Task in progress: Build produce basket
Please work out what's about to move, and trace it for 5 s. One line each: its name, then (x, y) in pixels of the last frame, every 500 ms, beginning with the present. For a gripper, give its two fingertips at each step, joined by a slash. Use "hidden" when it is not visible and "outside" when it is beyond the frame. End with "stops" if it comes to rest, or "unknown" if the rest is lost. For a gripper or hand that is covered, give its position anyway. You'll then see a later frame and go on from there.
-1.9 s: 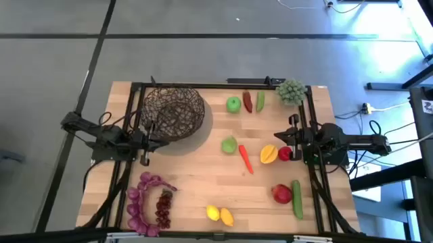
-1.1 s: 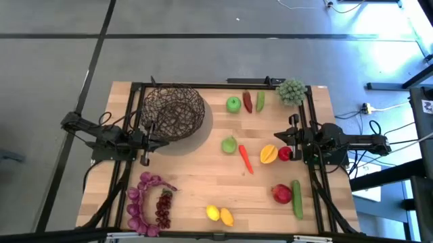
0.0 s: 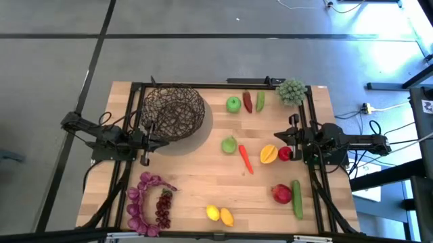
robot's left gripper: (168, 143)/(168, 143) (168, 143)/(168, 143) (168, 143)/(168, 143) (168, 143)/(168, 143) (164, 137)/(164, 137) (166, 137)/(166, 137) (166, 135)/(166, 135) stops
robot's right gripper: (274, 135)/(274, 135) (284, 116)/(284, 116) (273, 111)/(273, 111) (268, 130)/(268, 130) (267, 130)/(267, 130) (268, 136)/(267, 130) (277, 150)/(272, 143) (273, 156)/(269, 150) (272, 158)/(268, 152) (275, 157)/(271, 151) (276, 156)/(272, 151)

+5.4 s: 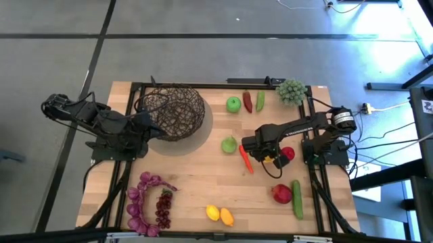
yellow star fruit: (269, 154) (263, 153) (252, 142) (224, 119) (195, 106) (187, 107) (184, 111) (183, 115) stops
robot's left gripper: (167, 133)/(167, 133) (167, 133)/(167, 133) (167, 133)/(167, 133) (167, 133)/(167, 133) (167, 122)/(167, 122) (166, 117)/(166, 117) stops
robot's right gripper: (273, 154)/(272, 153) (268, 154)/(267, 153) (261, 144)/(260, 143) (230, 119)/(230, 117) (197, 107)/(197, 105) (190, 109)/(190, 108) (189, 114)/(190, 112) (186, 114)/(188, 109) (181, 108)/(181, 102) (213, 122)/(213, 116) (232, 137)/(232, 131)

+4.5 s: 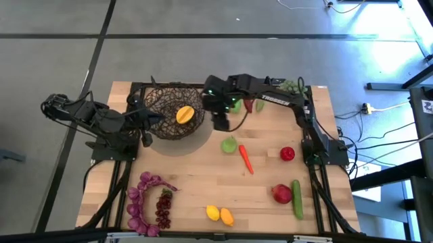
robot's right gripper: (213, 122)/(213, 116) (232, 137)/(232, 131) (234, 139)/(234, 134) (232, 139)/(231, 134) (231, 139)/(231, 133) (232, 139)/(232, 134) (232, 138)/(232, 133) (232, 140)/(232, 134) stops

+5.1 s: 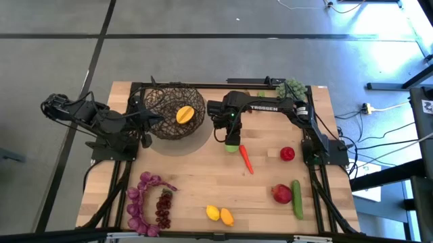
green pear: (231, 144) (227, 131) (222, 118) (217, 103) (195, 103) (191, 113) (189, 121) (189, 120) (190, 116) (190, 116) (189, 119)
robot's right gripper: (234, 137)/(234, 137) (231, 126)/(231, 126) (225, 111)/(225, 111) (218, 99)/(218, 99) (199, 95)/(199, 95) (194, 107)/(194, 107) (194, 115)/(194, 115) (193, 116)/(193, 116) (194, 109)/(194, 109) stops

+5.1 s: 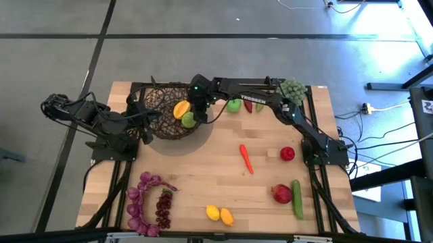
robot's right gripper: (193, 110)/(193, 106) (195, 103)/(195, 99) (213, 109)/(213, 105) (233, 124)/(235, 121) (253, 136)/(256, 132) (234, 112)/(236, 109) (232, 97)/(235, 96) (233, 100)/(235, 97) stops

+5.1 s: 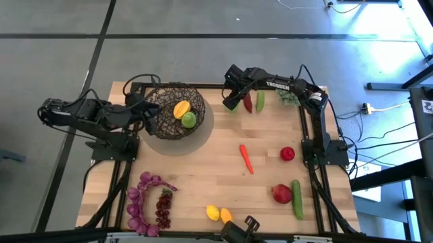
robot's right gripper: (233, 101)/(233, 100) (234, 102)/(234, 102) (230, 100)/(231, 99) (230, 101)/(232, 98) (229, 100)/(231, 98) (229, 102)/(232, 99) (229, 101)/(231, 99) (228, 103)/(230, 101) (229, 103)/(229, 103) (227, 103)/(227, 103) (223, 94)/(223, 94)

